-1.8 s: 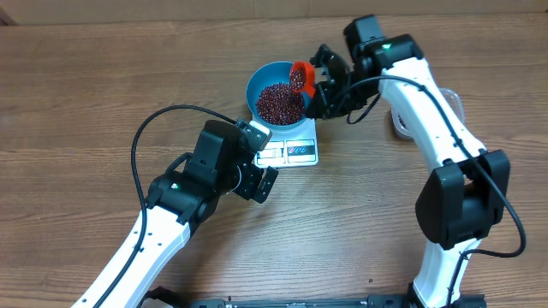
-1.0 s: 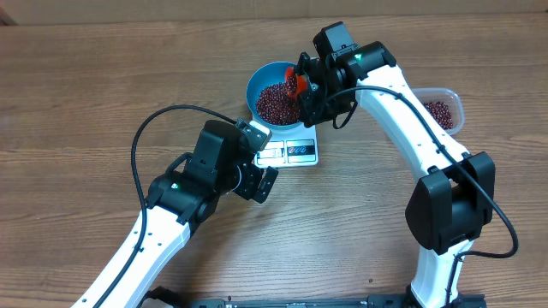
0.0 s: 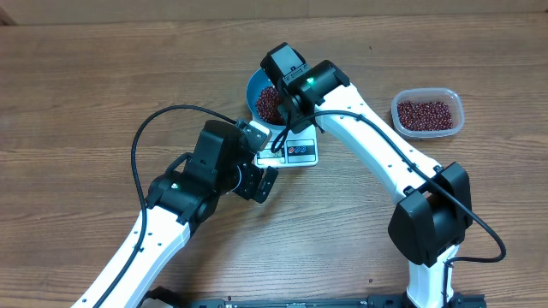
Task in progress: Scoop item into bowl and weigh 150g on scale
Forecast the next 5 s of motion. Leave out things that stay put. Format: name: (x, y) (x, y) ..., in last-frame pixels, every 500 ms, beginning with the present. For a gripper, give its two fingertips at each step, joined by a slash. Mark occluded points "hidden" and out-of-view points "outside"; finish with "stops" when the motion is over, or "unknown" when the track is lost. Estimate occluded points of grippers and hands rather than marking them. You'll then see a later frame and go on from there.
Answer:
red scoop with blue handle: hidden hidden (414, 68) (426, 81) (427, 93) (424, 111) hidden hidden hidden hidden (408, 117)
robot's right gripper: (309, 111)/(309, 111) (308, 111)/(308, 111) (380, 100)/(380, 100) (444, 121)/(444, 121) (445, 118)/(445, 118) (445, 137)/(445, 137) (449, 137)/(449, 137) (457, 134)/(457, 134) (456, 140)/(456, 140) (432, 147)/(432, 147) (416, 155)/(416, 155)

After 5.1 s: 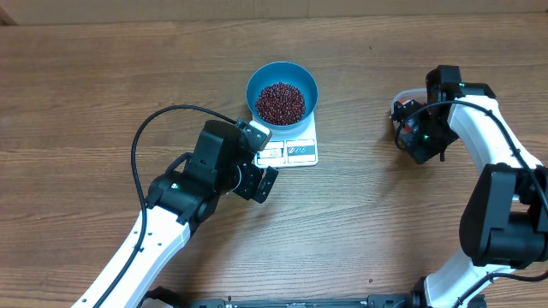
red scoop with blue handle: (408, 116) (415, 112) (426, 106) (436, 99) (380, 96) (331, 82) (307, 86) hidden hidden hidden (344, 76)
robot's right gripper: (414, 155)/(414, 155) (412, 154)/(412, 154) (423, 143)/(423, 143) (421, 133)/(421, 133) (368, 135)/(368, 135) (330, 122)/(330, 122) (312, 128)/(312, 128) (319, 124)/(319, 124) (320, 124)/(320, 124) (315, 126)/(315, 126) (351, 118)/(351, 118)

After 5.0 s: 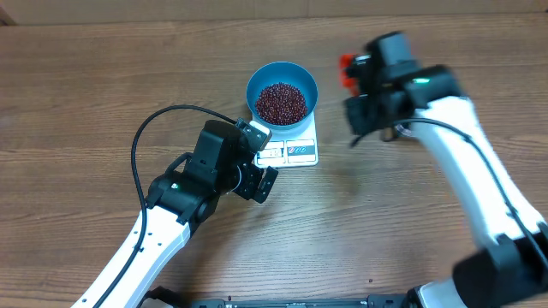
red scoop with blue handle: (350, 74) (421, 91) (431, 103) (419, 119) (419, 122) (421, 122) (422, 121) stops
robot's right gripper: (359, 118)/(359, 118) (428, 131)/(428, 131) (420, 144)/(420, 144) (413, 150)/(417, 151) (407, 152)/(424, 155) (399, 137)/(436, 151) (402, 118)/(428, 135) (414, 133)/(423, 163) (413, 137)/(419, 169) (409, 133)/(416, 160) (411, 137)/(416, 154)

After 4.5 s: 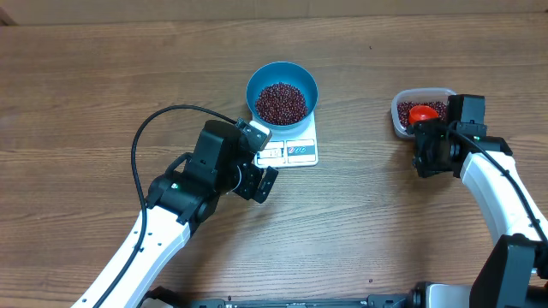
red scoop with blue handle: (423, 121) (426, 121) (428, 121) (432, 119) (438, 114) (436, 104) (443, 97) hidden (438, 111) hidden (415, 114)
robot's right gripper: (409, 133)/(416, 159) (411, 138)/(416, 154) (418, 141)/(421, 151) (421, 140)/(423, 146) (423, 137)/(424, 137) (428, 130)/(428, 130) (439, 129)/(439, 129) (450, 132)/(450, 132) (449, 128)/(449, 128) (431, 129)/(431, 129) (421, 130)/(421, 130)

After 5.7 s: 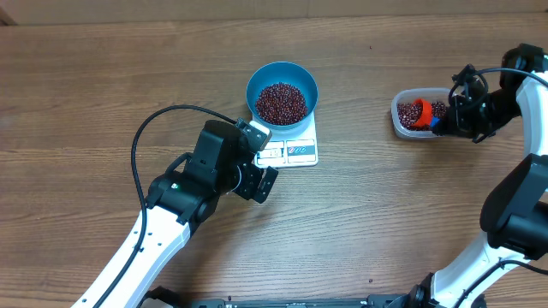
red scoop with blue handle: (424, 115) (432, 109) (441, 103) (437, 87) (382, 82) (329, 87) (305, 91) (299, 83) hidden hidden (370, 60)
robot's right gripper: (436, 131)/(436, 131) (447, 132)/(447, 132) (460, 129)/(460, 129) (456, 115)/(456, 115) (402, 108)/(402, 108) (346, 109)/(346, 109) (326, 106)/(326, 106) (311, 108)/(311, 108) (313, 103)/(313, 103) (313, 103)/(313, 103) (390, 85)/(390, 85)

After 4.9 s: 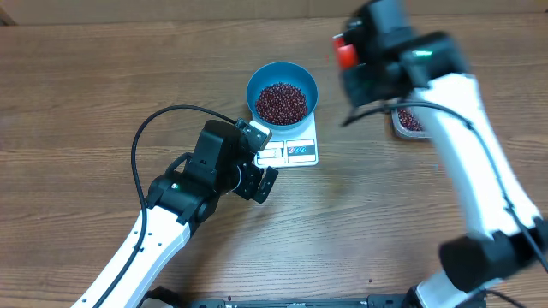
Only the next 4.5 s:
red scoop with blue handle: (347, 56) (462, 75) (444, 110) (426, 115) (413, 114) (424, 112) (433, 112) (424, 108) (394, 93) (334, 78)
robot's right gripper: (362, 87)/(362, 87) (462, 109)/(462, 109) (445, 132)/(445, 132) (432, 138)/(432, 138) (415, 136)/(415, 136) (432, 134)/(432, 134) (442, 135)/(442, 135) (437, 132)/(437, 132) (410, 122)/(410, 122) (358, 99)/(358, 99)

